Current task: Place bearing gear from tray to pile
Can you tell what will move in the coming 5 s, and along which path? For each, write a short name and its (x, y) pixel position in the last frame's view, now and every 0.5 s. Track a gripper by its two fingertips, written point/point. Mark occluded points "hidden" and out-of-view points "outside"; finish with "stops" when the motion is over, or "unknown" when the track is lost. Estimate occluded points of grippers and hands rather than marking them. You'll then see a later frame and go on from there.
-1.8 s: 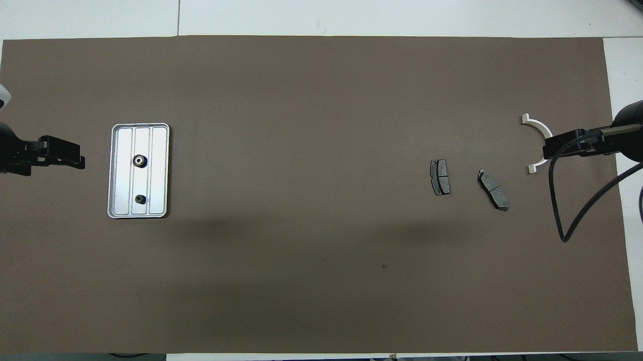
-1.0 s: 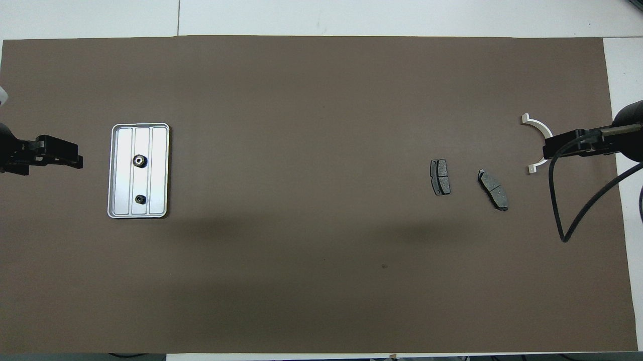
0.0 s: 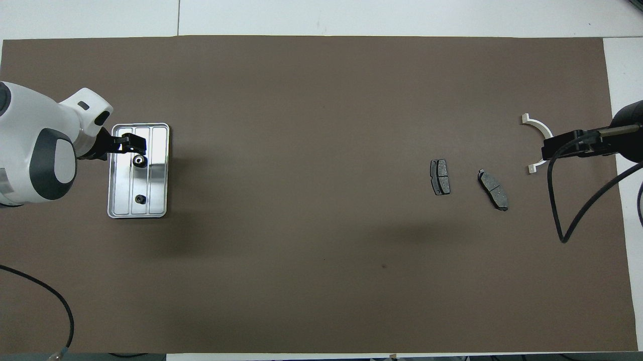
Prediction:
larger black bearing gear: (140, 160) (140, 160) (140, 160) (140, 160) (151, 155) (230, 147) hidden hidden (291, 178) stops
robot's left gripper: (141, 151)/(106, 156) (148, 150)/(118, 155) (150, 156)/(127, 161) (150, 156)/(129, 161) (151, 155)/(139, 159) (262, 141)/(251, 149) (293, 165)/(283, 172) (294, 170)/(285, 177) (294, 169)/(274, 184) (199, 166)/(163, 179) (153, 183)/(122, 185)
robot's right gripper: (602, 149)/(546, 153) (601, 153)/(545, 157) (603, 153)/(547, 157) (604, 153)/(547, 157) (603, 153)/(546, 158) (603, 153)/(546, 158) (602, 153)/(546, 158) (603, 153)/(546, 158) (603, 153)/(546, 158) (600, 153)/(544, 158) (502, 179)/(447, 170)

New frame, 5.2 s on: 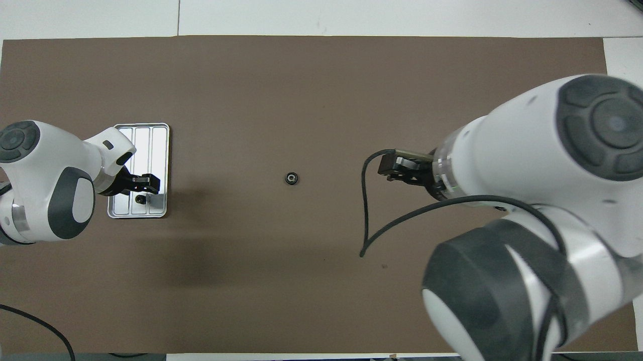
smaller black bearing gear: (141, 199) (141, 199) (141, 199) (141, 199) (141, 199) (138, 198) (130, 196) (128, 195) (127, 195) (141, 184) (247, 166)
robot's left gripper: (155, 188)/(128, 190) (145, 193)/(123, 195) (149, 197)/(127, 200) (148, 197)/(130, 200) (147, 197)/(132, 199) (144, 198)/(135, 199) (127, 194)/(117, 197) (127, 194)/(118, 197) (129, 193)/(119, 196) (142, 182)/(133, 186) (246, 164)/(238, 170)
robot's right gripper: (447, 190)/(396, 175) (352, 192)/(313, 174) (321, 180)/(286, 166) (313, 178)/(281, 165) (306, 180)/(274, 168) (305, 179)/(276, 168) (304, 178)/(278, 169) (298, 176)/(282, 170) (295, 175)/(284, 170) (329, 166)/(316, 162) (430, 122)/(414, 123)

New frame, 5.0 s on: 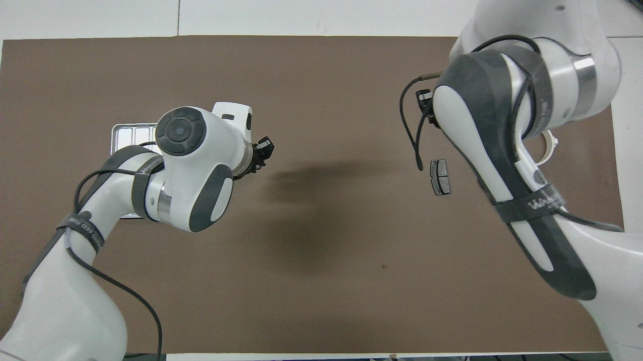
smaller black bearing gear: (258, 164) hidden hidden hidden hidden (291, 176) (291, 176) (291, 176) hidden hidden hidden
robot's left gripper: (256, 163)/(248, 168) (287, 163)/(280, 168) (293, 170)/(286, 175) (295, 172)/(283, 180) (208, 143)/(173, 166) (89, 169)/(42, 187) (84, 166)/(37, 182) stops
robot's right gripper: (443, 117)/(426, 119) (488, 103)/(474, 107) (485, 109)/(473, 114) (487, 108)/(476, 114) (488, 108)/(472, 116) (485, 110)/(452, 122) (390, 153)/(351, 147) (321, 190)/(286, 177) (309, 186)/(277, 173) (306, 181)/(278, 169) (306, 178)/(280, 167)

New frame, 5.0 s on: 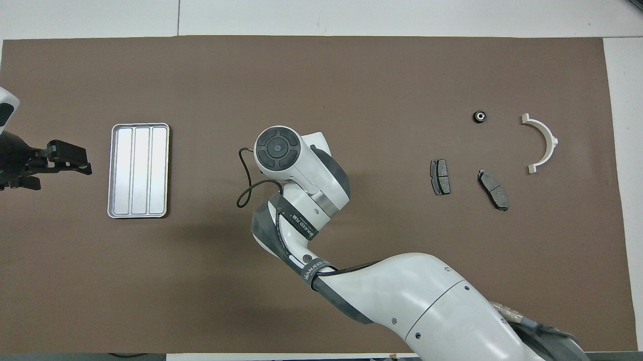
robot's right gripper: (306, 178)/(280, 167) (301, 177)/(282, 169) (294, 173)/(286, 170) (308, 171)/(300, 168) (390, 121)/(380, 121) (458, 103)/(448, 105) (452, 119)/(444, 121) (455, 117)/(437, 122) (471, 105)/(437, 115) (495, 96)/(457, 106) (546, 109)/(500, 118)

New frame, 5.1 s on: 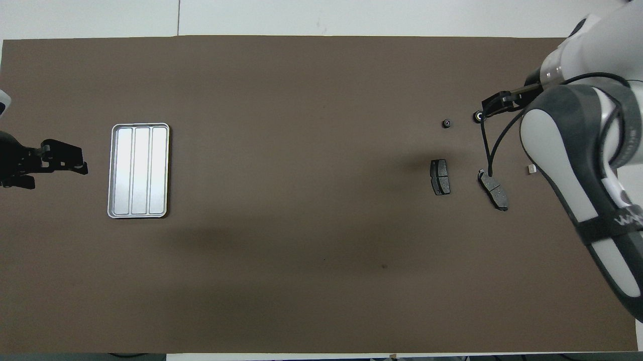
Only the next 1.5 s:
robot's right gripper: (553, 113)/(506, 122) (615, 161)/(557, 169) (617, 170)/(559, 173) (607, 166)/(551, 170)

